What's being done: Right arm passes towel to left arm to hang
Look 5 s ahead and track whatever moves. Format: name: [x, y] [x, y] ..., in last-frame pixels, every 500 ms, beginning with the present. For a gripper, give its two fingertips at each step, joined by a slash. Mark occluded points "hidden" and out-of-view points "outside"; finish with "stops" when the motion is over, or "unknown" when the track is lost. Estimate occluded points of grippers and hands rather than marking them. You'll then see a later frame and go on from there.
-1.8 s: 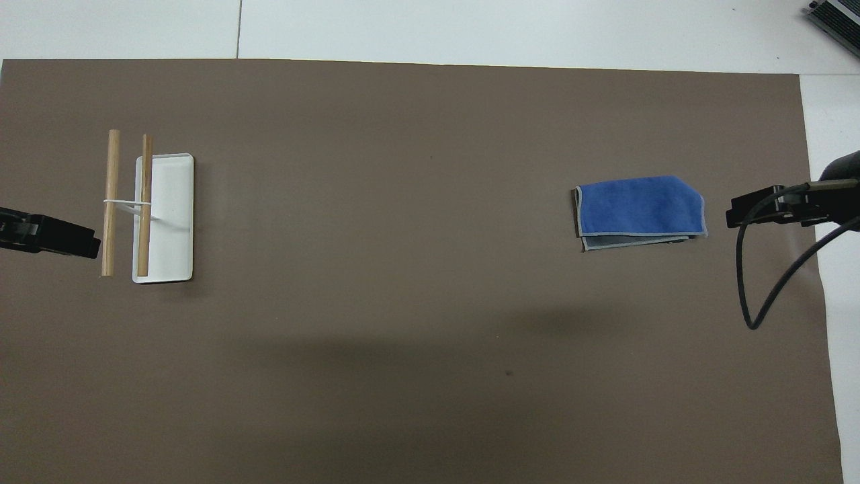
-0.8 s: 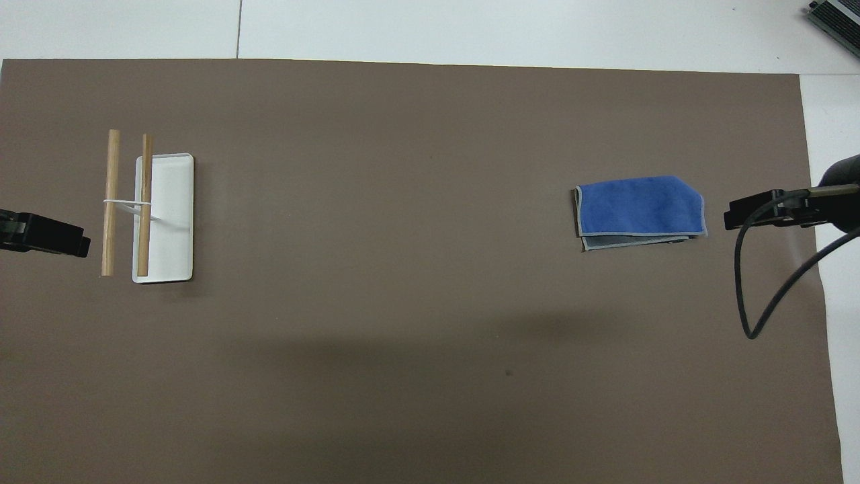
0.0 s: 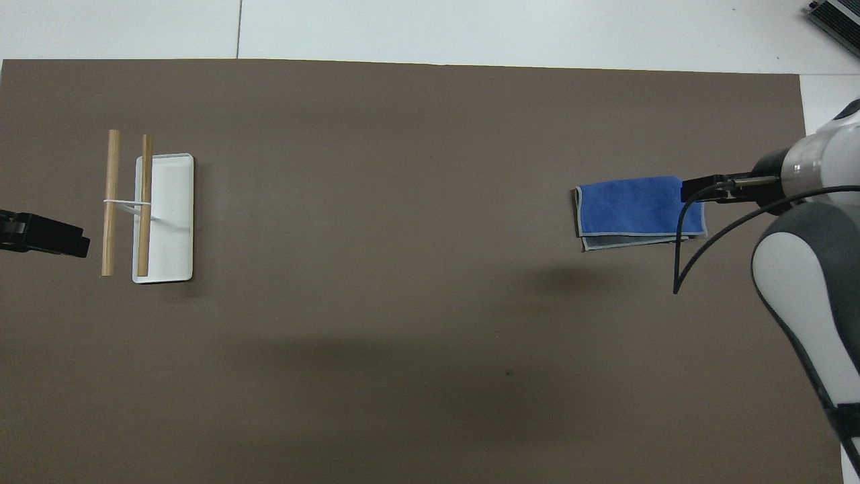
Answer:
robot's right gripper: [751, 195]/[689, 196] [747, 174]/[691, 176] [743, 185]/[692, 186] [729, 191]/[681, 192] [723, 191]/[676, 191] [717, 190]/[671, 191] [717, 191]/[671, 192] [712, 193]/[666, 193] [708, 194]/[663, 192] [691, 191]/[673, 190] [683, 191]/[680, 191]

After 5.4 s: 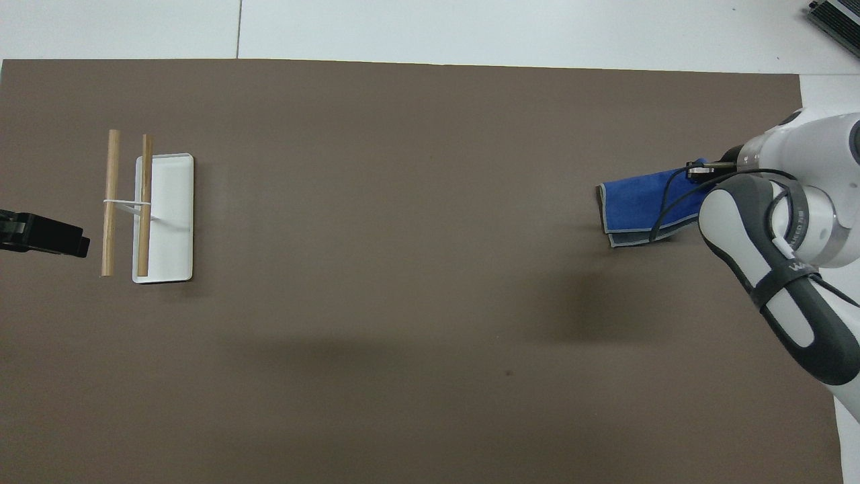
blue folded towel: [660, 204] [701, 203] [717, 205] [708, 207] [660, 213] [609, 227] [553, 231] [499, 237] [466, 239] [445, 223] [427, 216]
robot's left gripper: [75, 246]/outside [75, 246]/outside [75, 246]/outside [76, 246]/outside [78, 246]/outside [78, 245]/outside [131, 230]/[61, 245] [208, 204]/[155, 260] [277, 180]/[252, 264] [327, 184]/[328, 270] [350, 219]/[357, 300]
robot's right gripper: [699, 179]/[696, 179] [729, 171]/[725, 170] [754, 168]/[750, 168] [725, 166]/[721, 167] [676, 171]/[671, 171] [631, 184]/[625, 183] [573, 195]/[569, 193] [523, 205]/[519, 201] [494, 217]/[491, 212] [475, 199]/[473, 193] [455, 195]/[453, 189]

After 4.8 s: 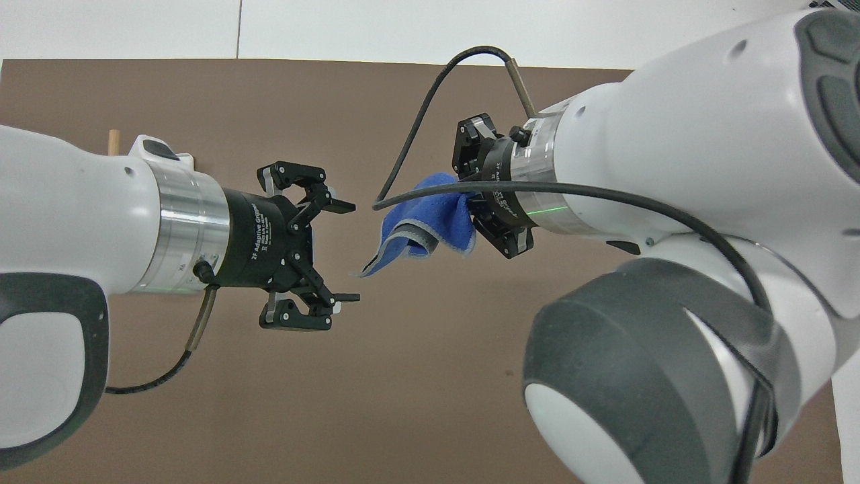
blue folded towel: [430, 218] [422, 213] [419, 212] [418, 212] [418, 211] [416, 211] [417, 209] [420, 211] [386, 225] [342, 217] [292, 212]
robot's left gripper: [345, 209]/[349, 292] [362, 213]/[374, 294] [375, 202]/[392, 281] [365, 180]/[388, 257] [384, 191]/[400, 230] [393, 208]/[394, 210] [393, 208]/[393, 209] [390, 207]/[391, 208] [370, 200]/[370, 202] [324, 189]/[324, 191] [265, 180]/[266, 182]
robot's right gripper: [457, 198]/[456, 192] [450, 194]/[448, 188] [444, 194]/[442, 188] [443, 194]/[441, 189] [443, 194]/[441, 189] [443, 194]/[441, 189] [444, 195]/[442, 187] [455, 215]/[438, 161] [489, 206]/[453, 141] [558, 166]/[511, 117] [623, 151]/[568, 125]

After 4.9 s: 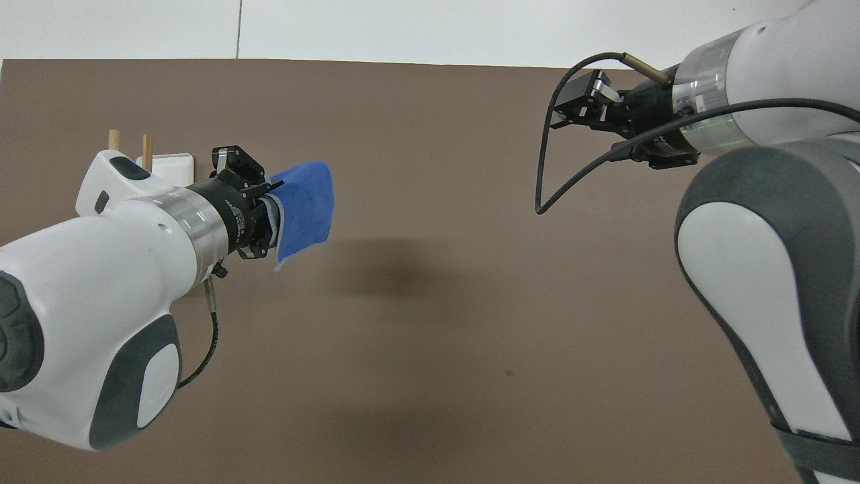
blue folded towel: [297, 211] [262, 215] [221, 212] [175, 201] [147, 192] [134, 192] [138, 194] stops
robot's left gripper: [273, 182]/[274, 183] [234, 185]/[234, 187] [185, 183]/[185, 184] [136, 172]/[137, 174] [110, 165]/[110, 166] [91, 165]/[91, 167] [106, 171]/[107, 172] [100, 173]/[100, 174] [106, 178]/[107, 179] [101, 173]/[110, 185] [82, 162]/[105, 196]
robot's right gripper: [612, 151]/[559, 120] [678, 148]/[618, 147] [711, 149]/[649, 155] [756, 163]/[691, 175] [817, 184]/[750, 192] [858, 199]/[790, 206] [839, 205]/[772, 210] [834, 202]/[762, 208] [832, 201]/[760, 207] [813, 205]/[759, 209] [800, 207]/[765, 210]

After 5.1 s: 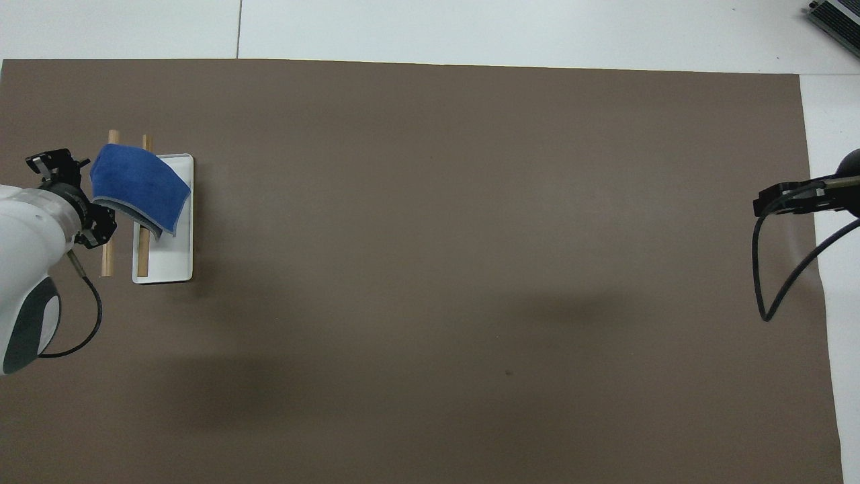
robot's left gripper: [79, 161]/[104, 198] [74, 157]/[105, 208] [84, 151]/[115, 206] [104, 148]/[120, 210] [131, 153]/[117, 214] [154, 149]/[116, 206] [179, 159]/[123, 199] [181, 189]/[109, 204] [109, 202]/[30, 204] [94, 214]/[13, 213] [88, 216]/[6, 215]
robot's right gripper: [801, 207]/[765, 210] [825, 204]/[753, 209] [826, 204]/[754, 209] [826, 204]/[754, 209] [826, 204]/[754, 209] [826, 204]/[754, 209] [826, 204]/[754, 209] [826, 204]/[754, 209] [826, 204]/[754, 209] [827, 205]/[754, 210] [823, 211]/[751, 216]

